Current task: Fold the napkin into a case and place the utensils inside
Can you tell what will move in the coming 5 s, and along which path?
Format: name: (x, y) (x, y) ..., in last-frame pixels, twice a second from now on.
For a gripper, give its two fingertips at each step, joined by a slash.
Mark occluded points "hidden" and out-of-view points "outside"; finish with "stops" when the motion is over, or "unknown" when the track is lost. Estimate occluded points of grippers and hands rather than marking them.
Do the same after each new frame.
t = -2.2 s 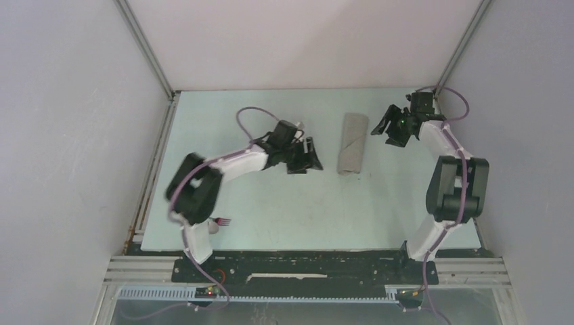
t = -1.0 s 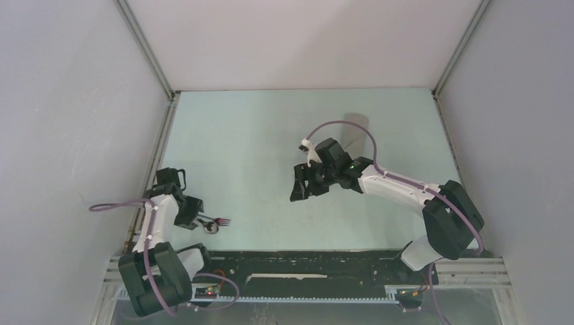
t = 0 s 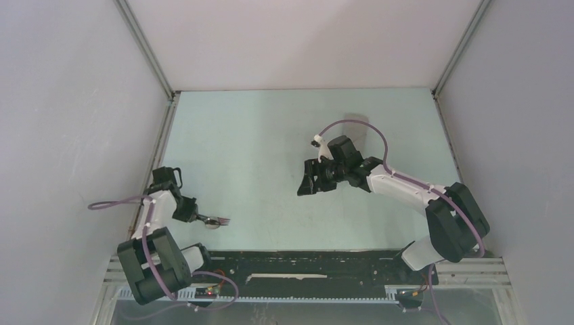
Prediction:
pink-handled spoon: (193, 215) (200, 209) (225, 187) (255, 171) (267, 183) (281, 205) (283, 196) (279, 168) (280, 164) (288, 157) (349, 116)
robot's left gripper: (195, 217)/(195, 217) (195, 211)/(196, 211) (235, 182)/(235, 181) (255, 167)/(255, 166) (256, 170)/(265, 153) (275, 203)/(282, 208) (281, 218)/(281, 218) (277, 180)/(277, 180) (281, 177)/(281, 177) (279, 175)/(283, 177) (287, 185)/(299, 185)
robot's right gripper: (298, 193)/(310, 190) (301, 189)/(314, 187) (268, 198)/(280, 190) (265, 178)/(273, 175) (296, 166)/(296, 166) (306, 194)/(306, 194) (307, 190)/(307, 189) (297, 172)/(308, 174) (282, 155)/(289, 157) (284, 151)/(284, 151) (355, 103)/(355, 103)

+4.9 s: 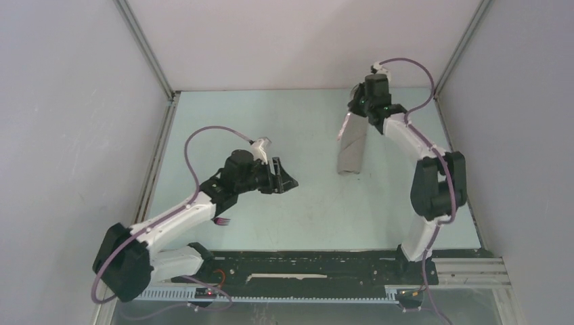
pink-handled spoon: (348, 116) (357, 113) (357, 117) (356, 121) (354, 126) (352, 131) (350, 136) hidden hidden hidden (350, 137)
robot's left gripper: (285, 183)/(297, 183) (332, 187)/(338, 185) (353, 183)/(354, 182) (348, 175)/(348, 175) (349, 176)/(349, 175) (348, 176)/(348, 176) (347, 175)/(347, 175) (343, 178)/(346, 175) (273, 200)/(283, 193) (200, 237)/(207, 212) (203, 228)/(205, 220)
robot's right gripper: (350, 106)/(350, 106) (361, 105)/(361, 105) (359, 111)/(359, 111) (357, 119)/(357, 119) (352, 120)/(352, 120) (351, 129)/(351, 129) (351, 132)/(351, 132) (349, 126)/(357, 127) (334, 130)/(346, 131) (308, 160)/(319, 158) (309, 166)/(320, 163)

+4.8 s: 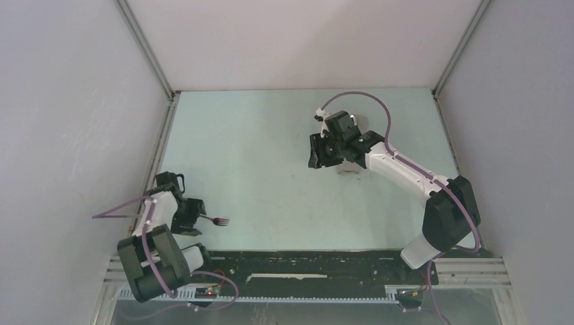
iridescent purple fork: (205, 215) (205, 215) (281, 166) (304, 170) (305, 169) (304, 165) (290, 167) (278, 184) (284, 182) (307, 163) (330, 142)
robot's left gripper: (199, 234)/(203, 216) (206, 216)/(206, 216) (280, 166)/(280, 166) (297, 177)/(297, 177) (258, 164)/(277, 167) (282, 179)/(286, 175) (276, 174)/(276, 174) (266, 188)/(266, 188) (266, 193)/(266, 193) (265, 193)/(266, 193) (247, 174)/(267, 176)
robot's right gripper: (310, 165)/(320, 163) (309, 169)/(321, 166) (328, 165)/(336, 166) (310, 163)/(313, 164) (320, 157)/(320, 157) (319, 151)/(319, 151) (317, 150)/(331, 146) (286, 201)/(287, 188) (275, 200)/(275, 192) (273, 193)/(273, 193) (326, 133)/(326, 133)

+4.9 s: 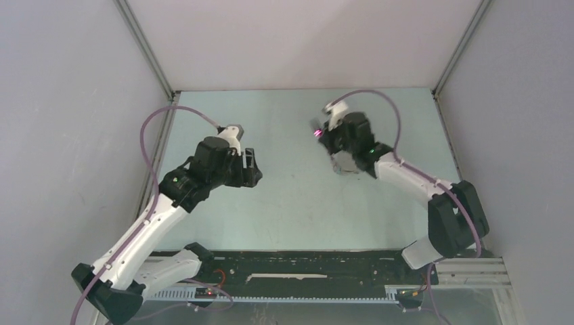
iridescent purple fork: (326, 146) (361, 104) (359, 106) (360, 108) (360, 110) (358, 114) (356, 122) (355, 128) (357, 132) (357, 136) (357, 139)
robot's left gripper: (244, 173)/(262, 175) (314, 199)/(322, 200) (345, 188)/(348, 187) (347, 182)/(350, 181) stops
robot's right gripper: (320, 140)/(320, 140) (359, 98)/(359, 98) (358, 102)/(358, 102) (360, 104)/(360, 104) (359, 105)/(359, 105) (357, 111)/(357, 111) (354, 114)/(354, 114) (355, 123)/(355, 123) (357, 127)/(357, 127) (357, 134)/(357, 134) (356, 137)/(356, 137)

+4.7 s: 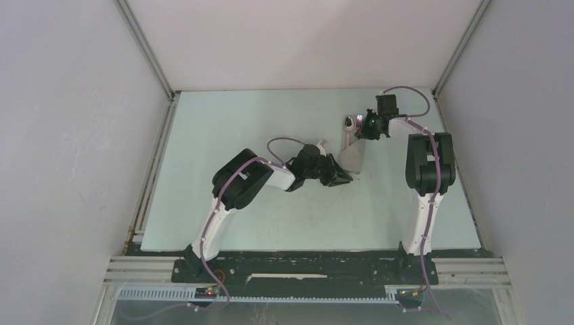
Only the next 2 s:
robot's left gripper: (350, 180)/(352, 179) (349, 181)/(351, 179) (345, 183)/(349, 180) (308, 171)/(319, 170) (209, 126)/(231, 132)
robot's right gripper: (357, 135)/(357, 135) (356, 137)/(357, 138) (357, 133)/(364, 135) (345, 138)/(362, 137) (422, 174)/(447, 161)

